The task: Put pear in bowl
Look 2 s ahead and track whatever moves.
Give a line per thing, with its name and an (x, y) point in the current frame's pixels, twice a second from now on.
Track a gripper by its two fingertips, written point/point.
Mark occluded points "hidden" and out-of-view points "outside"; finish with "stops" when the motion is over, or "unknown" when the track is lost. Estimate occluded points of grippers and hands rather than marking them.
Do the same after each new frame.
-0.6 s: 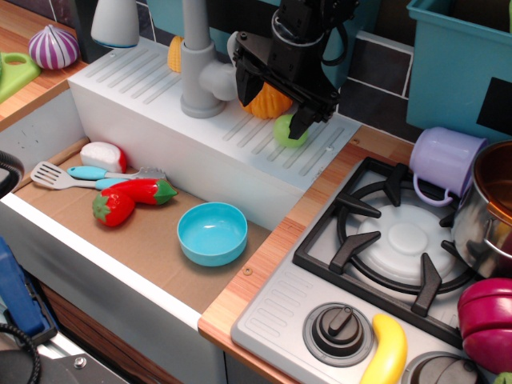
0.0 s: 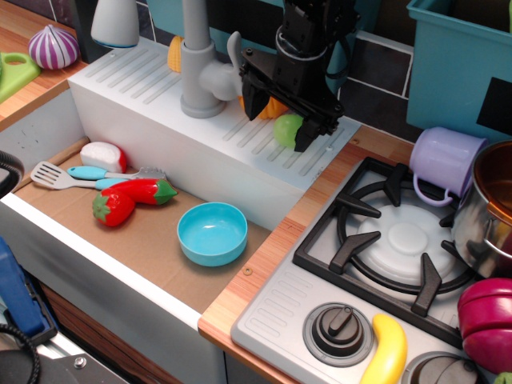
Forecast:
green pear: (290, 130) (293, 128) (296, 126) (290, 131) (267, 142)
black robot gripper: (250, 119)/(299, 151) (261, 123)/(305, 150) (272, 127)/(311, 149) (269, 133)/(305, 154) (245, 144)/(282, 166)

